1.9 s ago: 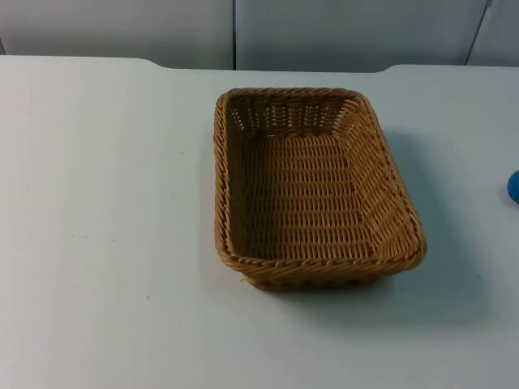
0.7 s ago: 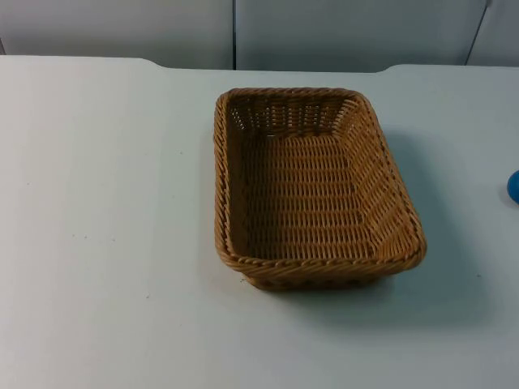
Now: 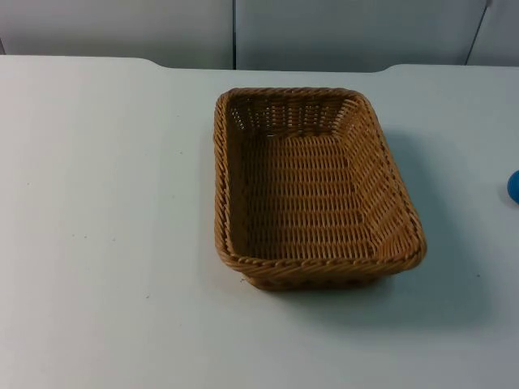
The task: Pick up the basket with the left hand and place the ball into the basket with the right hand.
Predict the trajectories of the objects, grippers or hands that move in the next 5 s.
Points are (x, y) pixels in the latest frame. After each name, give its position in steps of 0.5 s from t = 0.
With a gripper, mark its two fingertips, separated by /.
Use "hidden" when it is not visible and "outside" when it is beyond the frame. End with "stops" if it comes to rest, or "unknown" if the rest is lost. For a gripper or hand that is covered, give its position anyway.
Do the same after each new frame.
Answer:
brown wicker basket: (312, 189) (312, 189) (312, 189) (312, 189) (312, 189) (312, 189) (315, 191) (315, 194) (306, 195) (287, 185) (272, 178)
left gripper: outside outside (120, 71)/(186, 51) (131, 103)/(193, 84) (174, 146)/(235, 129) (205, 179)/(261, 164) (221, 191)/(259, 183) (230, 188)/(253, 188) (221, 182)/(243, 182) (188, 173)/(213, 172) (162, 167)/(190, 165)

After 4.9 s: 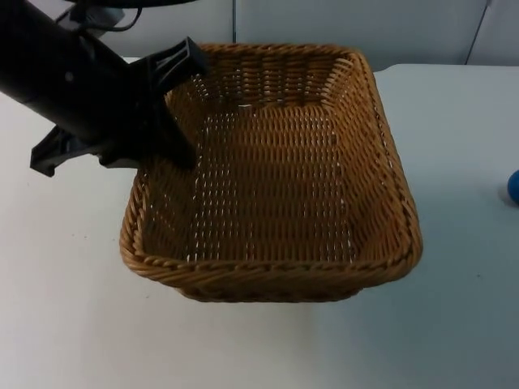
brown wicker basket: (272, 177) (271, 182) (269, 187) (267, 191) (266, 191) (266, 190) (266, 190) (266, 190) (265, 190) (267, 184) (269, 177)
left gripper: (162, 166)/(190, 164) (161, 170)/(189, 168) (160, 174)/(189, 172) (159, 176)/(188, 174) (159, 176)/(188, 174) (159, 176)/(188, 174) (159, 176)/(188, 174) (159, 176)/(188, 174) (159, 176)/(188, 174) (160, 172)/(188, 170) (160, 168)/(189, 165)
right gripper: outside outside outside outside outside (512, 156)/(517, 156) (491, 180)/(517, 178) (483, 208)/(517, 203) (498, 203)/(517, 196) outside outside

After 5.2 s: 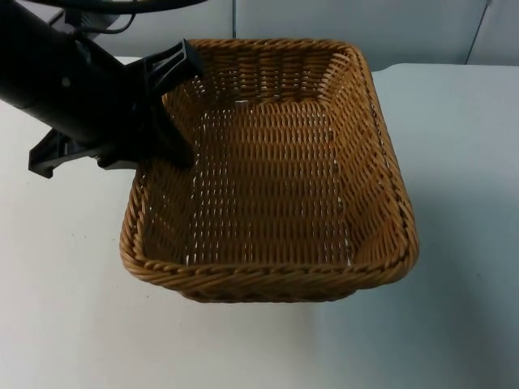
brown wicker basket: (270, 174) (271, 173) (272, 173) (272, 173) (269, 174) (270, 173) (267, 178) (260, 188) (284, 218) (320, 219) (327, 220)
blue ball: hidden hidden (297, 76) (276, 136) (275, 142) (277, 140) (274, 146) (269, 158) (289, 190) (318, 193) (283, 197)
left gripper: (161, 166)/(189, 163) (161, 166)/(189, 163) (161, 166)/(190, 163) (161, 166)/(190, 163) (161, 166)/(189, 163) (161, 166)/(190, 162) (160, 171)/(188, 168) (158, 180)/(185, 178) (189, 213)/(212, 210) (225, 221)/(247, 217) (232, 221)/(254, 216)
right gripper: outside outside (268, 94)/(311, 78) (252, 154)/(290, 139) (251, 160)/(291, 143) (247, 105)/(297, 85) (271, 76)/(332, 51) (314, 64)/(386, 32) (345, 73)/(427, 41) (352, 75)/(435, 43) (353, 75)/(435, 43)

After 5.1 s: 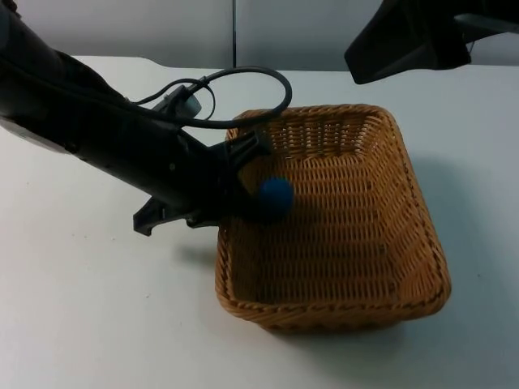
blue ball: (273, 198) (310, 198) (338, 199) (357, 200) (364, 199) stops
left gripper: (232, 221)/(255, 216) (228, 223)/(283, 190) (194, 181)/(252, 156) (108, 125)/(175, 107) (30, 127)/(72, 112) outside outside outside outside outside outside
right gripper: (353, 75)/(435, 43) (354, 75)/(436, 43) (370, 48)/(457, 18) (416, 65)/(496, 34) outside outside outside outside outside outside outside

